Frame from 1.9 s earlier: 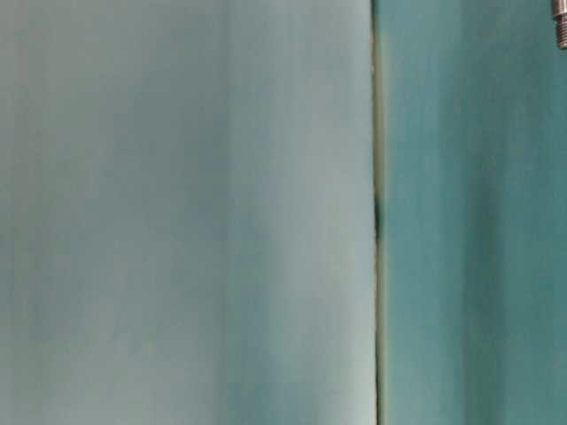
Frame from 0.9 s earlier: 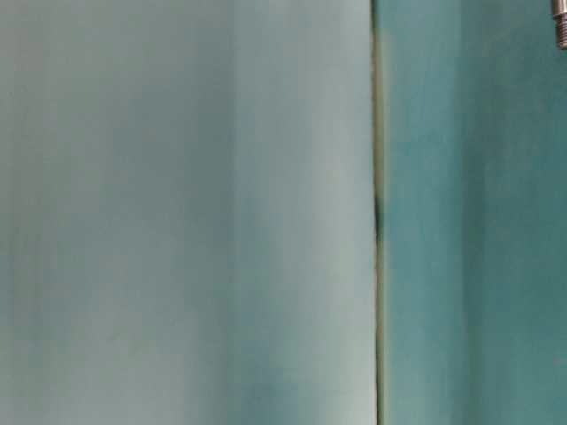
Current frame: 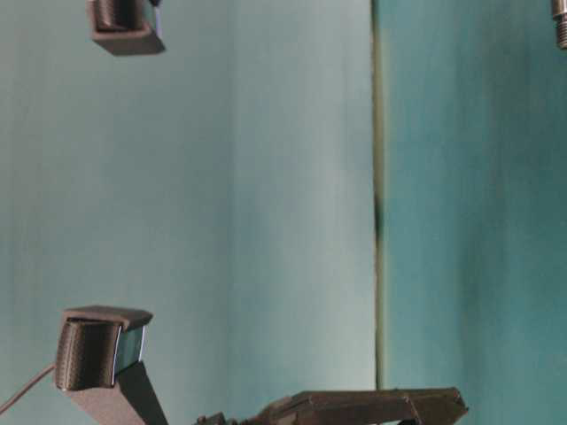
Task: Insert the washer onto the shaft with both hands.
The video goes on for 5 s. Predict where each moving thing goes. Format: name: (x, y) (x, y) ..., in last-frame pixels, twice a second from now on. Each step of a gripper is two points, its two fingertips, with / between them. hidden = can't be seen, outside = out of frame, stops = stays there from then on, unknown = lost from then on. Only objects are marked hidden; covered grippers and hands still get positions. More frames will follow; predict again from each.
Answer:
left gripper: (466, 407)/(458, 395) (469, 404)/(461, 391) (520, 408)/(480, 384) (557, 405)/(515, 375) (565, 392)/(553, 366) (565, 389)/(561, 365) (565, 391)/(565, 367) (565, 389)/(565, 365) (565, 389)/(565, 365) (565, 389)/(565, 365) (565, 378)/(565, 361)
right gripper: outside outside outside (501, 0)/(476, 3) (520, 0)/(493, 1) (546, 0)/(519, 0) (564, 0)/(539, 0) (565, 0)/(545, 0) (565, 0)/(547, 0) stops

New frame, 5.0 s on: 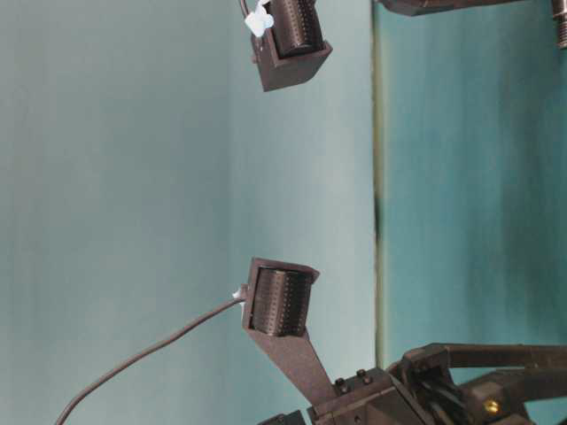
threaded steel shaft: (562, 12) (563, 12) (563, 12) (552, 16) (520, 25) (460, 45) (435, 43) (424, 40) (430, 58) (436, 75) (431, 83)
silver ring washer: hidden hidden hidden hidden (524, 342) (438, 328) (387, 296) (356, 258) (369, 217) (382, 176) (390, 157)
left gripper: (565, 376)/(565, 360) (565, 363)/(565, 358) (565, 364)/(565, 358) (564, 356)/(557, 350) (528, 344)/(517, 336) (443, 325)/(431, 315) (391, 289)/(380, 280) (358, 248)/(348, 241) (369, 206)/(361, 199) (380, 163)/(373, 158) (387, 142)/(381, 138)
right gripper: (565, 0)/(551, 0) (565, 0)/(558, 0) (565, 0)/(558, 0) (557, 0)/(548, 0) (532, 4)/(524, 3) (484, 13)/(478, 11) (462, 10)/(456, 7) (452, 8)/(445, 5) (461, 27)/(454, 25) (471, 47)/(463, 44) (466, 59)/(458, 55)

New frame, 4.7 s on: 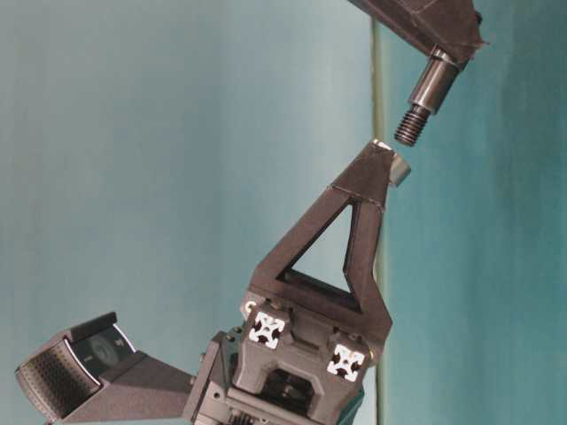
threaded steel shaft: (436, 81) (428, 85) (423, 87) (427, 88) (424, 104) (425, 109) (418, 118) (408, 131) (419, 126) (432, 120) (441, 117)
silver ring washer: (388, 163) (391, 152) (395, 135) (404, 119) (422, 113) (432, 108) (423, 116) (411, 128) (422, 124) (434, 118) (443, 114)
left gripper: (385, 149)/(379, 144) (389, 137)/(383, 133) (392, 119)/(387, 116) (402, 101)/(397, 100) (421, 94)/(415, 94) (432, 87)/(425, 88) (451, 91)/(433, 97) (472, 97)/(441, 110) (486, 153)/(447, 172) (457, 300)/(426, 288) (442, 376)/(415, 349)
right gripper: (472, 54)/(464, 51) (461, 62)/(454, 58) (456, 70)/(448, 64) (462, 72)/(454, 67) (460, 85)/(452, 80) (461, 92)/(453, 86) (453, 99)/(445, 93) (440, 109)/(433, 102) (452, 105)/(444, 98) (464, 98)/(456, 92) (473, 94)/(465, 89)

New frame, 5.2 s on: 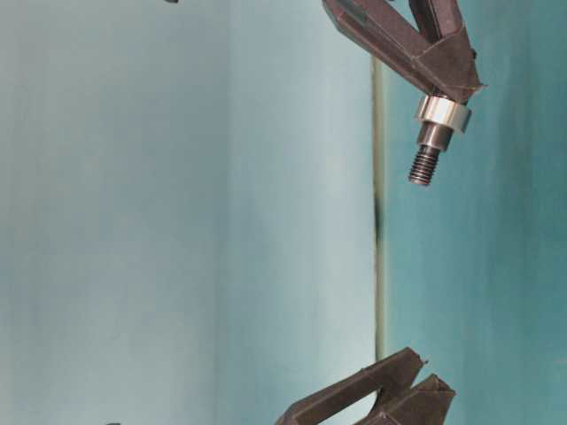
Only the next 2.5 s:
left gripper: (445, 382)/(416, 354) (445, 383)/(416, 355) (445, 383)/(416, 355) (421, 386)/(391, 352) (389, 391)/(364, 354) (366, 393)/(345, 356)

